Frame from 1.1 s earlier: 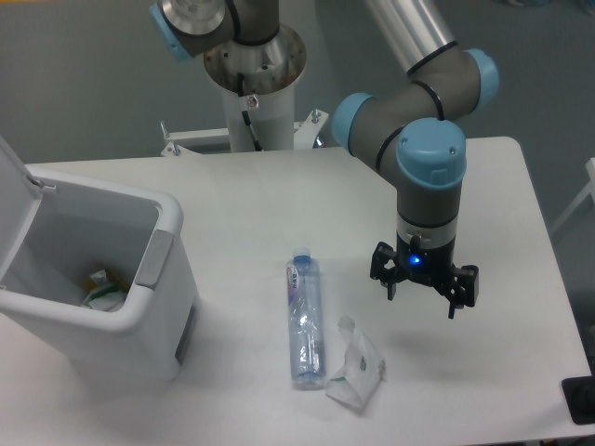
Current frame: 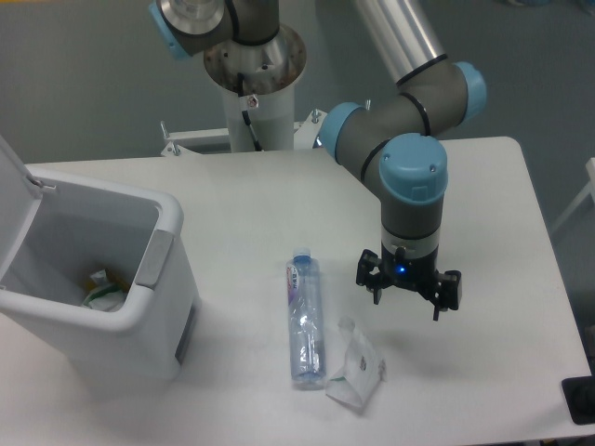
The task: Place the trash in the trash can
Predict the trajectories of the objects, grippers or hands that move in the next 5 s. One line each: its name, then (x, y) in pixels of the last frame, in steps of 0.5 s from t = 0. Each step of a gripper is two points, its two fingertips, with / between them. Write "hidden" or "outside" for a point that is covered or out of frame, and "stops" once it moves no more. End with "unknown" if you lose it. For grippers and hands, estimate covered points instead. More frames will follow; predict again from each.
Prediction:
white plastic wrapper: (357, 367) (357, 367) (357, 367) (353, 369) (347, 376) (337, 362) (245, 321) (117, 275) (105, 281) (113, 290) (113, 290)
gripper: (437, 314)/(382, 300) (409, 328)/(355, 314) (382, 349)/(332, 332) (356, 350)/(351, 348) (364, 349)/(364, 349) (366, 341)/(366, 341) (290, 289)/(290, 289) (146, 246)/(146, 246) (116, 230)/(68, 215) (179, 241)/(105, 224) (318, 322)/(247, 317)

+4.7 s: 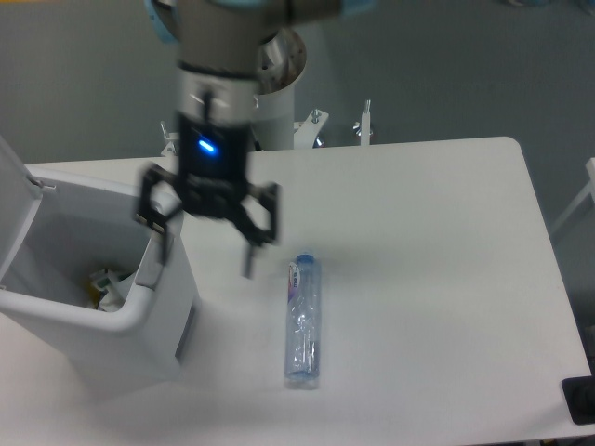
clear plastic bottle: (303, 321) (303, 321) (303, 321) (303, 321) (305, 321) (306, 321) (308, 323) (323, 333) (249, 304) (176, 276) (128, 261)
gripper: (246, 267)/(171, 256) (325, 339)/(258, 335) (342, 355)/(283, 355) (339, 360)/(285, 360) (335, 359)/(283, 358) (321, 363)/(278, 361) (309, 368)/(296, 367) (334, 366)/(318, 367) (303, 357)/(283, 354) (206, 305)/(182, 295) (45, 287)/(23, 270)

